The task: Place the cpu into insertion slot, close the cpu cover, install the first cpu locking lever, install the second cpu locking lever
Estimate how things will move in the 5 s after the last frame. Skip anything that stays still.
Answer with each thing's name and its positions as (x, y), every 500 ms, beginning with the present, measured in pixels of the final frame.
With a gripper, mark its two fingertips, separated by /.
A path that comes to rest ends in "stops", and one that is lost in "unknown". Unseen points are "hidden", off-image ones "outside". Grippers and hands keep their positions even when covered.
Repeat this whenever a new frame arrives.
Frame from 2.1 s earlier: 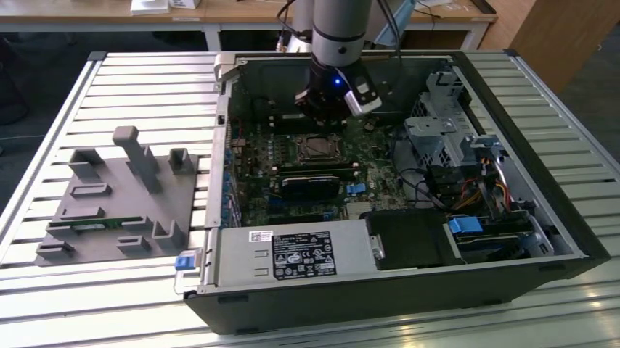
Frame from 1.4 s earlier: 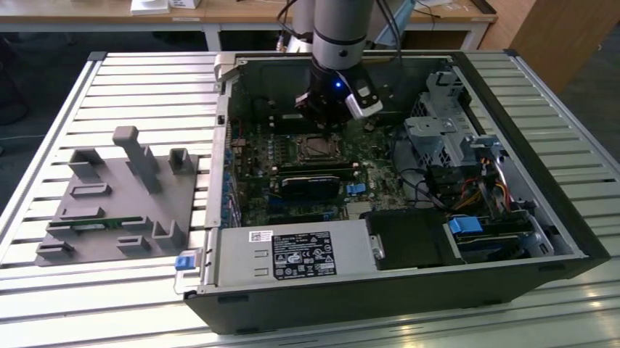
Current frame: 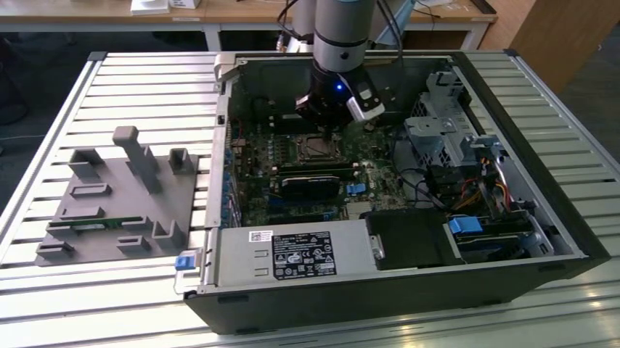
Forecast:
gripper: (326, 142)/(326, 142) (327, 136)/(327, 136) (328, 133)/(327, 133) (328, 134)/(328, 134) (329, 137)/(328, 137) (330, 142)/(329, 142) (330, 146)/(330, 146) (331, 150)/(330, 150) (331, 154)/(331, 154) (328, 156)/(328, 156) (320, 157)/(320, 157)

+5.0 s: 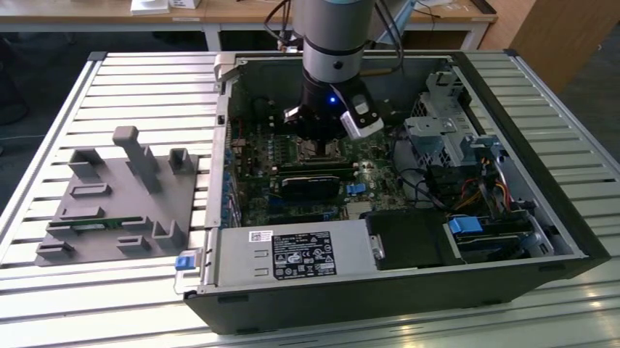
gripper: (320, 157)/(320, 157) (317, 159)/(317, 159) (317, 160)/(316, 160) (313, 161)/(312, 161) (312, 162)/(312, 162) stops

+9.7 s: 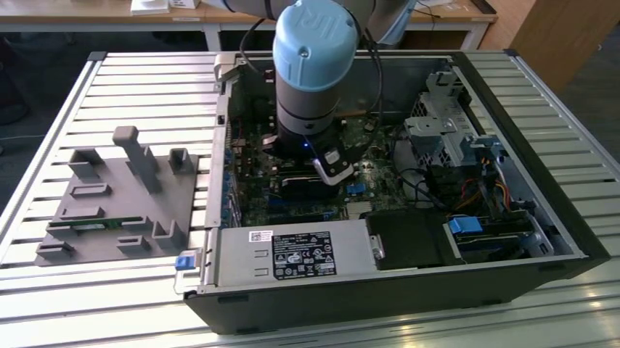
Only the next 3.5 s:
gripper: (299, 169)/(299, 169) (298, 169)/(298, 169) (297, 169)/(297, 169) (296, 169)/(296, 169) (295, 168)/(295, 168) (295, 167)/(294, 167) (295, 164)/(294, 164) (294, 158)/(294, 158)

